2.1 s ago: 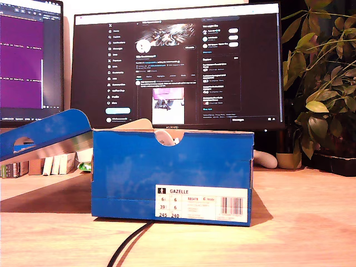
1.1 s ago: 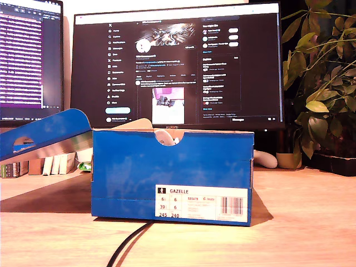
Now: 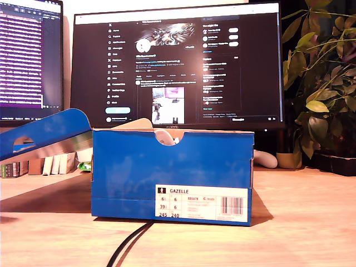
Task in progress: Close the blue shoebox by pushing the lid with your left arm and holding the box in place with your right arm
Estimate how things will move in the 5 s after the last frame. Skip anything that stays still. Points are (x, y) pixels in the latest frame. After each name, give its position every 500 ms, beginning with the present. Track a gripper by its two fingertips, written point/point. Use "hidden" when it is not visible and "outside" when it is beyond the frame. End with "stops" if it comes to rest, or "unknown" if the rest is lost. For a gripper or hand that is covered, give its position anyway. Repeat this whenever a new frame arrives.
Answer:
blue shoebox: (153, 169) (153, 169) (153, 169) (153, 169) (153, 167) (153, 164) (150, 149) (149, 138) (156, 149) (163, 160) (168, 171)
left gripper: outside outside outside outside (5, 156)/(4, 157) (13, 130)/(11, 132) (39, 69)/(38, 71) (64, 23)/(63, 25) (82, 39)/(81, 41) (100, 55)/(99, 57) (115, 68)/(113, 71)
right gripper: outside (311, 105)/(312, 107) (290, 133)/(292, 136) (258, 146)/(260, 148) (240, 129)/(241, 131) (240, 135)/(243, 137) (238, 136)/(241, 138) (236, 134)/(238, 136) (233, 120)/(235, 122) (230, 105)/(231, 108) (225, 104)/(226, 107)

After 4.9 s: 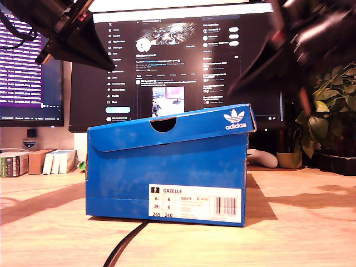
blue shoebox: (169, 168) (168, 176) stops
left gripper: (115, 67)/(113, 70) (107, 64)/(106, 66) (74, 54)/(73, 57) (39, 54)/(37, 56) outside outside outside outside outside outside outside
right gripper: (227, 94)/(229, 97) (232, 116)/(234, 118) (266, 93)/(268, 95) (289, 79)/(291, 81) outside outside outside outside outside outside outside

